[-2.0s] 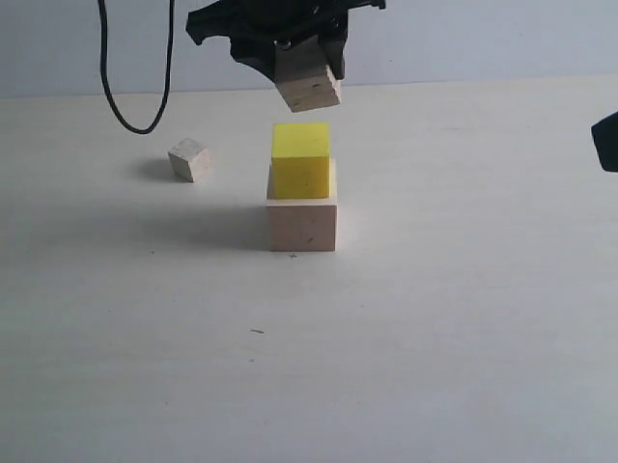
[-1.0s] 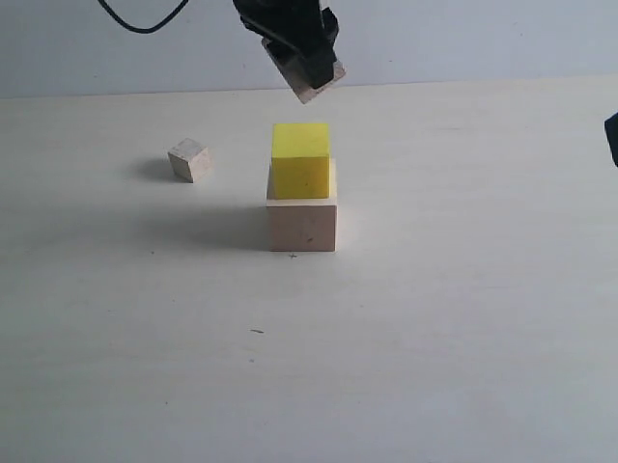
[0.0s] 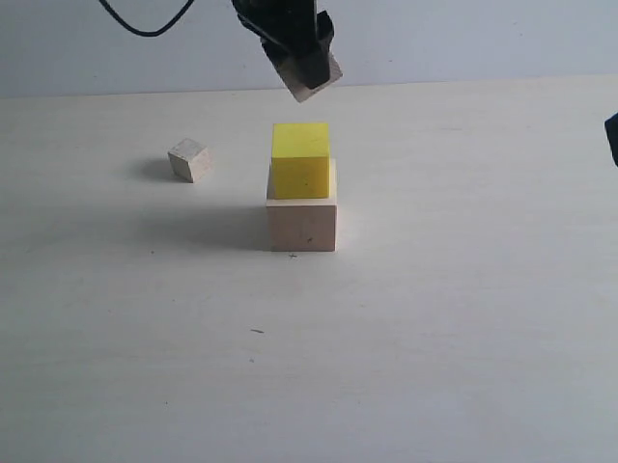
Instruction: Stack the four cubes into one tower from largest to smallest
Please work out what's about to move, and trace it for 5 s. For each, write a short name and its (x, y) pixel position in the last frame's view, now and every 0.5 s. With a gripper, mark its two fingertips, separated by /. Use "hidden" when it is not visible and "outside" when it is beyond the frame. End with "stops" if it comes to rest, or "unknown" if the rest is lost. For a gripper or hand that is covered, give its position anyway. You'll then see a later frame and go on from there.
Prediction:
medium wooden cube: (303, 66) (290, 62) (288, 61) (293, 88) (305, 97) (292, 103) (289, 106) (289, 113) (288, 117) stops
robot's left gripper: (300, 45)/(322, 85) (273, 56)/(327, 65) (260, 54)/(316, 55) (276, 95)/(329, 89) (285, 103)/(338, 95) (272, 111)/(327, 105) (271, 113)/(326, 105) (269, 120)/(323, 114) (268, 124)/(322, 118) stops

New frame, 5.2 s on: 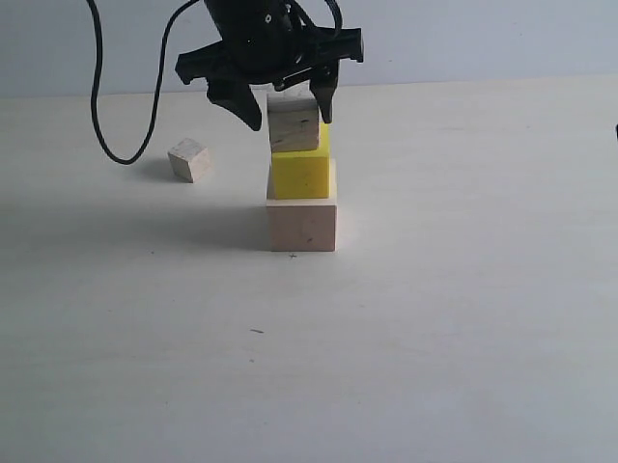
robot's left gripper: (261, 127)/(329, 120) (264, 118)/(334, 110) (274, 119)/(345, 110) (278, 110)/(347, 102) (234, 55)/(308, 48) (146, 13)/(194, 20) (139, 100)/(179, 121) (145, 123)/(185, 146) (163, 122)/(203, 144) (167, 115)/(206, 137) (170, 123)/(208, 145)
robot's right gripper: (613, 152)/(614, 151) (613, 152)/(614, 151) (614, 152)/(614, 151) (614, 153)/(614, 153) (614, 153)/(614, 153) (613, 143)/(613, 143) (564, 147)/(565, 147) (560, 146)/(560, 146) (534, 158)/(534, 158) stops

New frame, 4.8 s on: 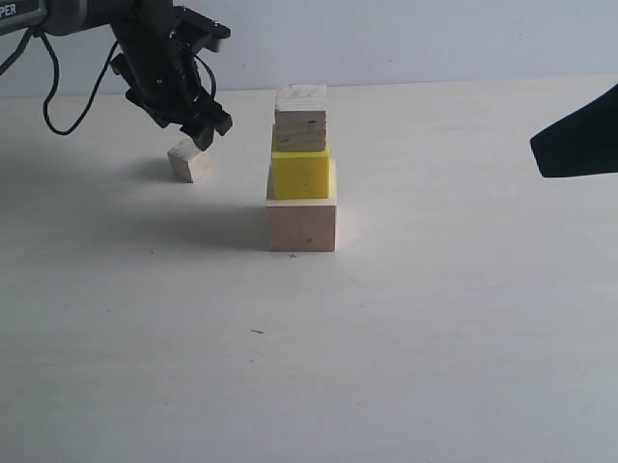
small wooden cube: (189, 160) (189, 160) (189, 160) (187, 160) (180, 159) (180, 159) (180, 159) (180, 159) (180, 159) (163, 173) (141, 195)
robot's left gripper: (169, 125)/(207, 147) (172, 132)/(209, 154) (174, 132)/(210, 155) (174, 131)/(208, 156) (158, 139)/(193, 158) (173, 137)/(208, 155) (164, 133)/(195, 155) (166, 132)/(197, 153) (173, 148)/(200, 167) (157, 164)/(182, 179) (134, 190)/(166, 200)
robot's right gripper: (532, 159)/(533, 159) (532, 159)/(533, 159) (532, 159)/(533, 159) (532, 159)/(533, 159) (529, 158)/(530, 158) (531, 174)/(532, 173) (534, 183)/(534, 183) (532, 175)/(532, 175) (531, 171)/(531, 171) stops

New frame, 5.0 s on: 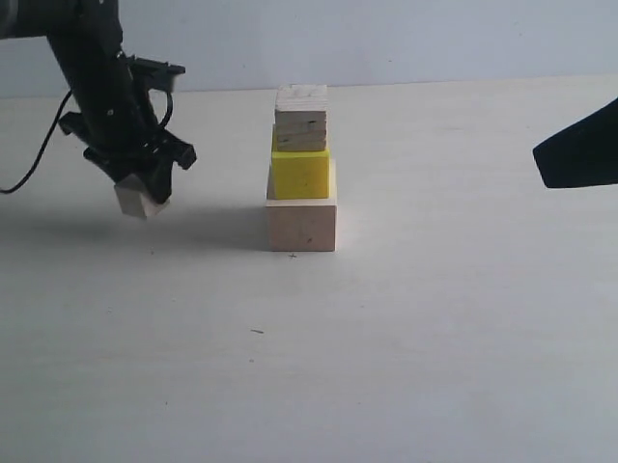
small wooden cube: (141, 195) (130, 232) (119, 270) (119, 270) (119, 270) (119, 270) (132, 180) (201, 0) (264, 0) (291, 37) (296, 16)
robot's left gripper: (134, 190)/(166, 200) (106, 255)/(142, 264) (101, 256)/(150, 266) (101, 256)/(147, 271) (110, 269)/(153, 286) (116, 271)/(147, 283) (128, 175)/(156, 192) outside outside (305, 14)/(315, 35) outside/(320, 16)
robot's right gripper: (534, 169)/(535, 169) (535, 168)/(535, 168) (535, 168)/(535, 168) (535, 168)/(535, 168) (535, 169)/(535, 169) (535, 169)/(535, 169) (535, 169)/(535, 169) (536, 173)/(536, 172) (535, 170)/(535, 170) (531, 185)/(531, 185) (522, 177)/(522, 177)

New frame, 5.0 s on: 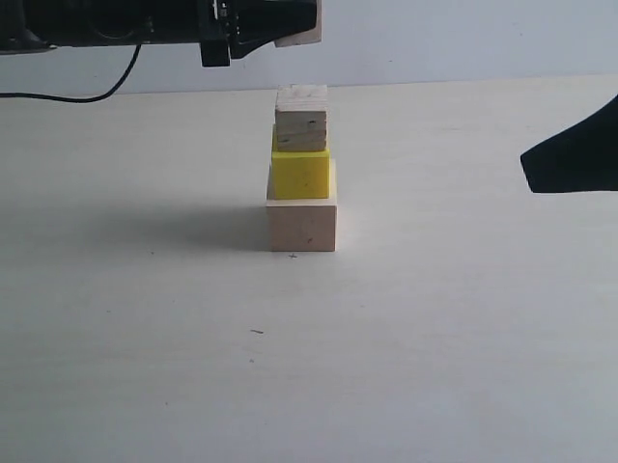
small wooden cube: (296, 16) (301, 37) (300, 51) (302, 58) (303, 65) (304, 72) (303, 76) stops
robot's left gripper: outside/(320, 16) (316, 15)/(323, 40) (315, 32)/(321, 58) (319, 34)/(325, 61) (320, 55)/(325, 80) (320, 54)/(326, 80) (320, 54)/(326, 80) (320, 50)/(326, 84) (319, 36)/(327, 72) (300, 46)/(307, 78) (297, 46)/(305, 77)
robot's right gripper: (522, 177)/(522, 177) (508, 190)/(508, 190) (499, 194)/(499, 194) stops

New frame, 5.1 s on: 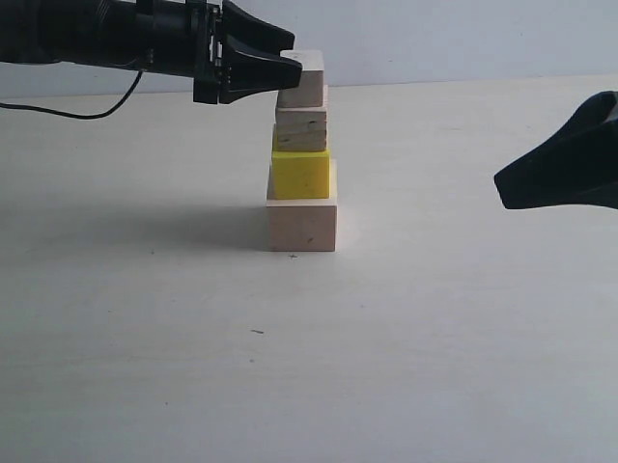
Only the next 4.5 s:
robot's left gripper: (297, 46)/(305, 77) (297, 46)/(305, 75) outside/(293, 3) (230, 36)/(230, 36) (215, 115)/(215, 115) (195, 131)/(195, 131) (192, 138)/(193, 138) (193, 143)/(193, 143) stops
robot's right gripper: (497, 194)/(497, 194) (497, 194)/(497, 194) (509, 196)/(509, 196) (487, 154)/(487, 154) (417, 196)/(417, 196) (394, 172)/(394, 172) (359, 188)/(359, 188) (343, 182)/(344, 182) (338, 176)/(338, 176) (335, 173)/(336, 174)

